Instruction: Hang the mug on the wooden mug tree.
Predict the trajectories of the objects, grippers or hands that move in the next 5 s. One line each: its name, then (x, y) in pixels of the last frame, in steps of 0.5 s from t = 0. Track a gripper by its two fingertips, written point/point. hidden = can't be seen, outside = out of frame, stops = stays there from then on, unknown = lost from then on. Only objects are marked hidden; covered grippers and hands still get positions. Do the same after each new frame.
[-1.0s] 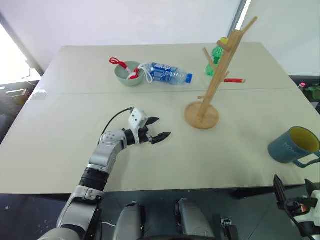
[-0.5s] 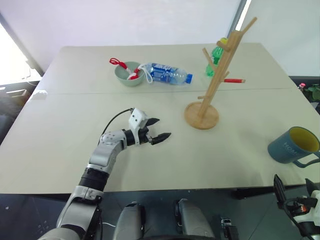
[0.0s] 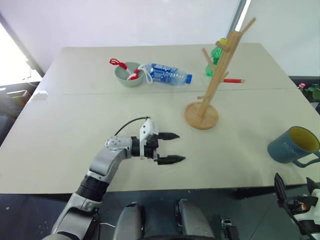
teal mug with yellow interior: (294, 146) (294, 146) (294, 146) (294, 147) (295, 149) (237, 139) (237, 106) (230, 99) (222, 94) (222, 97) (222, 101)
left gripper: (179, 136)/(186, 158) (191, 148)/(194, 173) (190, 146)/(194, 171) (190, 145)/(194, 170) (190, 144)/(194, 169) (183, 136)/(188, 160) (170, 110)/(178, 131) (168, 106)/(177, 126) (166, 100)/(175, 119) (154, 98)/(166, 113) (142, 96)/(157, 106)
right gripper: (277, 173)/(306, 177) (306, 166)/(319, 170) (303, 160)/(319, 163) (302, 158)/(315, 158) (306, 157)/(311, 156) (254, 128)/(258, 125) (254, 94)/(258, 91) (245, 87)/(249, 84) (236, 82)/(239, 79) (248, 94)/(260, 89) (261, 106)/(281, 100)

